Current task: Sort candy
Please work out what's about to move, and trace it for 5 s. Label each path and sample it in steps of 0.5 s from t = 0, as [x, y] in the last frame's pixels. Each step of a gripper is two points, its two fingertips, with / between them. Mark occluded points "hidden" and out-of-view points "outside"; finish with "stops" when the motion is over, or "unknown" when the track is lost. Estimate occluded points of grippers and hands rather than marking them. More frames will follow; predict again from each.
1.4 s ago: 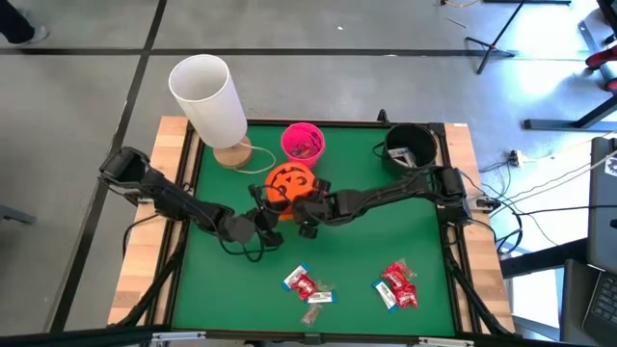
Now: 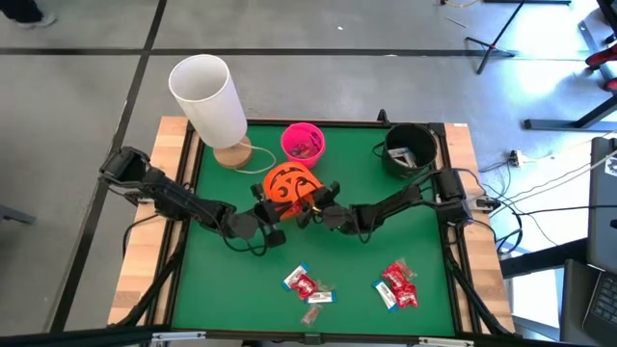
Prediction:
robot's right gripper: [296, 194]/[303, 188] [283, 207]/[290, 199] [280, 203]/[287, 196] [282, 211]/[288, 203] [278, 205]/[285, 197] [281, 199]/[287, 193] [284, 198]/[284, 197] [280, 203]/[280, 203] [288, 217]/[288, 217] [308, 214]/[308, 214] [306, 227]/[307, 225]

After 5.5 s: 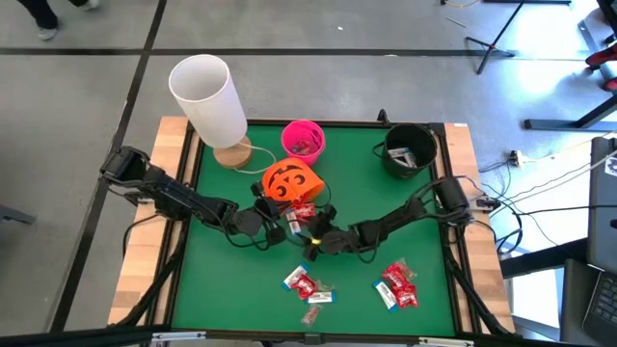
white and blue candy bar: [293, 223] [293, 222] [292, 218] [299, 218] [307, 219] hidden hidden hidden hidden hidden hidden
robot's right gripper: [295, 232]/[302, 218] [293, 232]/[300, 219] [297, 224]/[299, 221] [302, 224]/[303, 222] [324, 218]/[324, 218] [364, 186]/[364, 186] [401, 152]/[401, 152] [409, 142]/[412, 140] [390, 139]/[402, 132] [371, 149]/[381, 141] [347, 175]/[354, 165]

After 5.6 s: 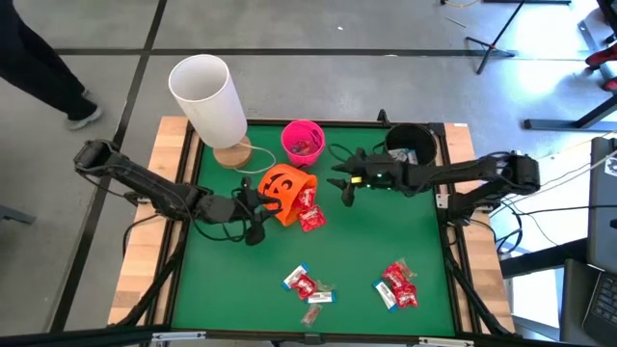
orange pumpkin bucket: [286, 193] [286, 193] [286, 193] [286, 194] [288, 198] [291, 203] [295, 202] [303, 206] [311, 209] [318, 211] [323, 211]
red candy packet: [311, 218] [311, 218] [312, 218] [312, 219] [323, 222] [335, 225] [335, 225] [337, 226] [338, 228] stops
robot's left gripper: [280, 203]/[282, 211] [278, 193]/[281, 203] [263, 176]/[269, 185] [255, 173]/[261, 181] [255, 171]/[260, 179] [253, 168]/[259, 176] [254, 172]/[260, 180] stops
robot's right gripper: [327, 180]/[331, 169] [313, 187]/[317, 175] [313, 186]/[317, 176] [310, 184]/[312, 178] [311, 184]/[312, 180] [311, 182]/[311, 182] [313, 178]/[313, 178] [330, 171]/[330, 171] [334, 185]/[334, 185] [321, 181]/[321, 181] [321, 178]/[321, 178]

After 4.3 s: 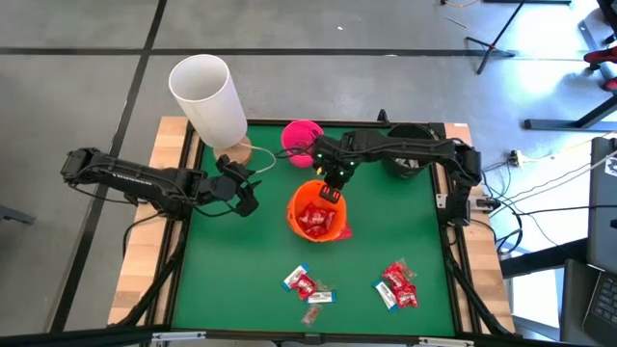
orange pumpkin bucket: [316, 211] [321, 211] [327, 211] [331, 211] [334, 208] [341, 207] [345, 208] [338, 208] [325, 209] [312, 211] [304, 205]
robot's right gripper: [329, 186]/[329, 186] [315, 175]/[315, 175] [333, 184]/[333, 184] [342, 185]/[342, 185] [344, 185]/[344, 184] [348, 180]/[349, 180] [353, 182]/[353, 182] [347, 184]/[347, 183] [334, 186]/[334, 186] [319, 185]/[319, 185] [314, 183]/[314, 183]

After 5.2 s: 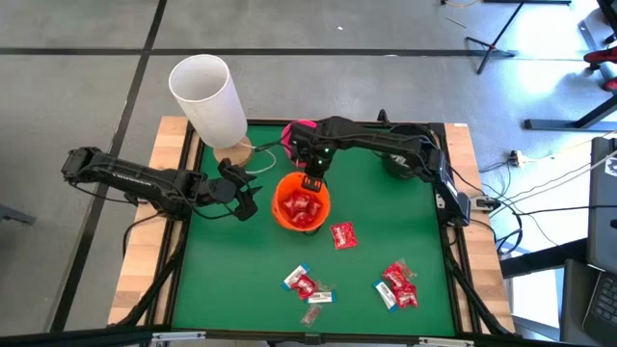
robot's left gripper: [257, 179]/[262, 187] [257, 179]/[262, 187] [256, 179]/[261, 187] [262, 162]/[266, 170] [274, 155]/[278, 163] [279, 168]/[282, 176] [281, 176]/[284, 184] [273, 178]/[277, 187] [263, 183]/[266, 193] [262, 187]/[265, 197] [261, 187]/[264, 197]
robot's right gripper: [310, 178]/[311, 178] [312, 180]/[314, 172] [313, 179]/[314, 170] [320, 200]/[320, 191] [333, 207]/[334, 199] [334, 208]/[334, 199] [346, 219]/[346, 212] [347, 239]/[346, 231] [344, 245]/[344, 228] [347, 239]/[347, 234] [347, 231]/[347, 227]

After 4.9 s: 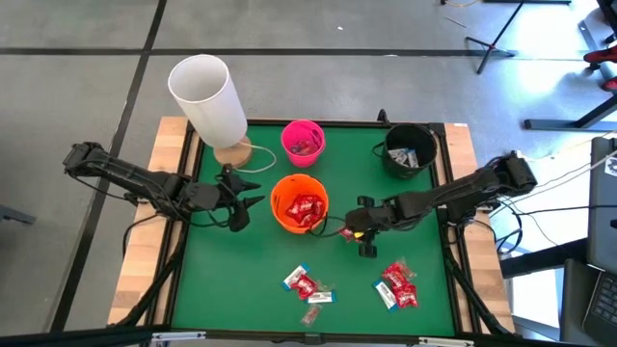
red candy packet: [350, 232] [333, 221] [317, 210] [307, 204] stops
robot's left gripper: [261, 187]/[264, 197] [261, 186]/[264, 195] [261, 185]/[264, 195] [261, 185]/[265, 194] [265, 185]/[267, 196] [267, 185]/[269, 196] [268, 187]/[269, 198] [268, 199]/[268, 211] [269, 210]/[268, 222] stops
robot's right gripper: [350, 234]/[350, 231] [322, 208]/[322, 203] [309, 191]/[308, 182] [312, 189]/[313, 171] [331, 189]/[331, 173] [363, 234]/[364, 220] [382, 271]/[386, 257] [386, 281]/[392, 268] [387, 278]/[394, 266] [386, 268]/[386, 267] [360, 247]/[360, 247]

